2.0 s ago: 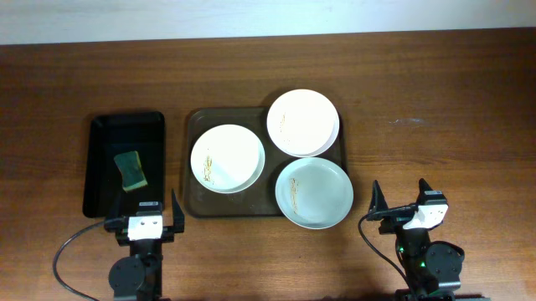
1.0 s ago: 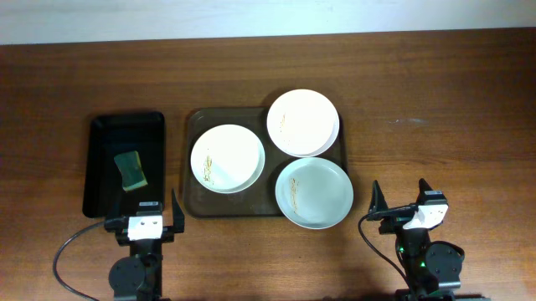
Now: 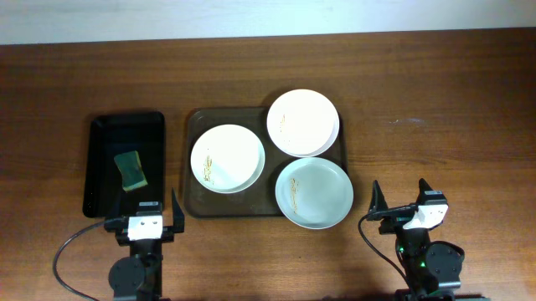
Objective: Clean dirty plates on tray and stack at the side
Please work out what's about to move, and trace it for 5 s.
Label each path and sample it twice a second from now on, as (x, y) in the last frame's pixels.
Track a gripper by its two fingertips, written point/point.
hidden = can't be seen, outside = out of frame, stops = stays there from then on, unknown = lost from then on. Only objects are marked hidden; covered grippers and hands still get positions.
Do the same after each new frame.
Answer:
green and yellow sponge: (131, 171) (131, 171) (131, 171) (131, 171) (131, 171) (131, 171) (131, 171) (131, 171) (131, 171) (131, 171) (135, 155)
robot's left gripper: (123, 193)/(171, 191) (123, 193)/(170, 191) (123, 193)/(171, 191) (123, 193)/(170, 191) (120, 187)/(169, 185) (118, 124)/(173, 137) (138, 111)/(184, 122) (139, 128)/(179, 128) (127, 135)/(168, 131) (126, 147)/(162, 139) (124, 174)/(135, 170)
robot's right gripper: (376, 182)/(418, 180) (376, 182)/(418, 180) (376, 182)/(418, 180) (376, 182)/(418, 180) (379, 176)/(423, 173) (395, 139)/(450, 131) (333, 106)/(369, 99) (258, 146)/(270, 146) (258, 153)/(260, 153) stops

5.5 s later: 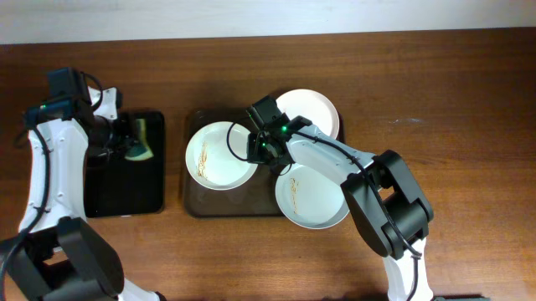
cream white plate: (222, 156) (225, 155) (223, 162) (227, 151) (225, 156) (239, 145) (251, 127) (247, 134) (238, 140) (232, 137) (240, 147)
green and yellow sponge: (139, 140) (196, 150) (207, 168) (208, 136) (213, 153) (191, 98) (188, 94) (187, 99) (215, 142) (221, 139) (200, 127)
robot's left gripper: (136, 142)/(136, 142) (203, 157)/(203, 157) (206, 167)/(206, 167) (212, 135)/(212, 135) (216, 154)/(216, 154) (189, 92)/(189, 92) (187, 92)/(187, 92) (187, 94)/(187, 94) (218, 153)/(218, 153) (220, 134)/(220, 134) (203, 129)/(203, 129)
robot's right gripper: (256, 156)/(256, 156) (257, 158)/(257, 158) (257, 158)/(257, 158) (261, 155)/(261, 155) (259, 156)/(259, 156) (276, 142)/(276, 141) (284, 129)/(284, 129) (284, 135)/(284, 135) (265, 145)/(266, 145) (265, 146)/(265, 146) (263, 157)/(264, 157)

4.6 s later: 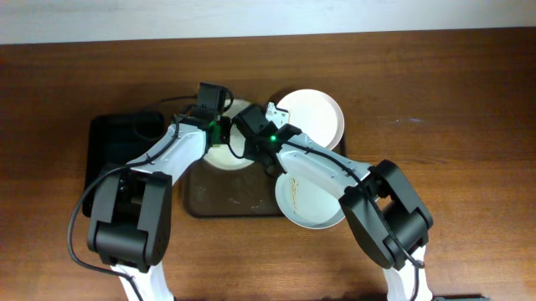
cream white plate: (231, 135) (243, 151) (241, 156) (245, 150) (252, 130) (321, 121) (423, 142) (413, 155) stops
light blue plate: (314, 193) (314, 193) (314, 193) (313, 194) (313, 194) (313, 194) (313, 194) (298, 192) (259, 188) (243, 179) (237, 165)
green and yellow sponge: (219, 134) (194, 125) (189, 123) (189, 123) (187, 123) (186, 123) (185, 123) (185, 123) (185, 124) (185, 126) (185, 131)
robot's left gripper: (212, 129)/(212, 129) (185, 121)/(185, 121) (186, 123)/(186, 123) (186, 123)/(186, 123) (184, 122)/(184, 122) (183, 122)/(183, 122) (182, 122)/(182, 122) (182, 122)/(182, 122) (182, 124)/(182, 124) (182, 124)/(182, 124) (182, 129)/(182, 129)
robot's right gripper: (263, 149)/(263, 149) (274, 145)/(274, 145) (286, 133)/(301, 135) (265, 157)/(267, 157) (284, 131)/(284, 131) (365, 102)/(365, 102) (444, 175)/(445, 176) (342, 187)/(361, 193) (311, 208)/(311, 208) (271, 166)/(283, 168) (269, 169)/(270, 169)

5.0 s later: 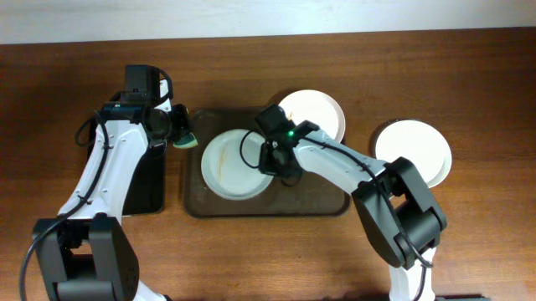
light blue plate: (238, 165) (227, 162) (224, 160) (223, 157) (223, 160) (247, 163) (268, 145) (292, 129) (334, 120) (421, 126) (417, 142)
green and yellow sponge: (185, 130) (187, 137) (195, 147) (213, 152) (220, 150) (204, 127) (198, 107) stops
robot's left gripper: (182, 128)/(182, 128) (190, 138)/(190, 138) (238, 155)/(238, 155) (210, 140)/(210, 140) (226, 132)/(226, 132) (213, 113)/(213, 113) (198, 105)/(198, 105) stops
robot's right gripper: (272, 169)/(275, 169) (259, 162)/(259, 162) (259, 164)/(259, 164) (257, 165)/(258, 165) (258, 164)/(258, 164) (276, 177)/(276, 177) (304, 149)/(305, 149) (298, 134)/(298, 134) (359, 130)/(359, 130) (459, 164)/(459, 164) (400, 113)/(421, 127)

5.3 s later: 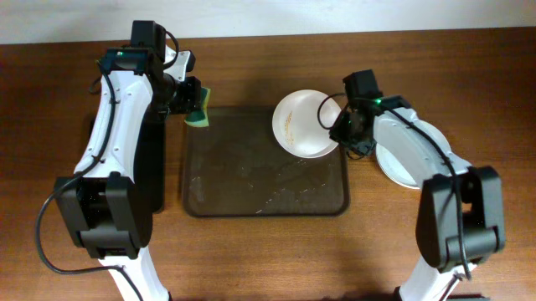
pale pink plate: (309, 124) (298, 137) (285, 153) (286, 156) (290, 154) (291, 154) (291, 154) (281, 148) (279, 147) (273, 148) (263, 153)
green and yellow sponge: (198, 107) (198, 107) (198, 107) (198, 107) (198, 107) (198, 107) (198, 107) (198, 107) (198, 107) (201, 108) (213, 118)
large dark brown tray: (265, 162) (255, 165) (242, 168) (243, 168) (248, 167) stops
robot's left gripper: (198, 106)/(198, 106) (198, 106)/(198, 106) (198, 106)/(198, 106) (198, 106)/(198, 106) (198, 106)/(198, 106) (198, 105)/(198, 105) (198, 105)/(198, 105) (198, 105)/(198, 105) (198, 105)/(198, 105) (198, 105)/(198, 105) (213, 111)/(213, 111)
robot's right gripper: (338, 135)/(351, 143) (321, 164)/(328, 167) (304, 157)/(319, 161) (300, 195)/(314, 199) (314, 192)/(324, 196) (315, 164)/(325, 167) (315, 168)/(325, 171) (291, 174)/(301, 176) (298, 147)/(313, 150) (305, 154)/(315, 156) (292, 162)/(292, 162)

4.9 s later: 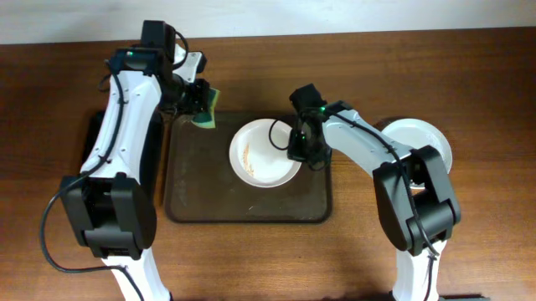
pale pink plate: (265, 153) (255, 154) (255, 145) (255, 150) (255, 154) (255, 157) (269, 155) (286, 140) (298, 124) (347, 133) (413, 150)
green and yellow sponge: (206, 109) (243, 154) (242, 140) (250, 149) (257, 158) (250, 155) (209, 125) stops
robot's left gripper: (206, 106)/(206, 106) (244, 152)/(244, 152) (237, 137)/(237, 137) (254, 159)/(254, 159) (235, 147)/(235, 147) (252, 150)/(252, 150) (210, 126)/(210, 126) stops
robot's right gripper: (300, 159)/(300, 159) (290, 160)/(290, 160) (289, 159)/(289, 160) (290, 161)/(290, 161) (290, 161)/(290, 161) (289, 161)/(289, 162) (299, 166)/(299, 166) (307, 135)/(307, 135) (302, 135)/(302, 135) (400, 137)/(401, 137) (431, 160)/(453, 179)

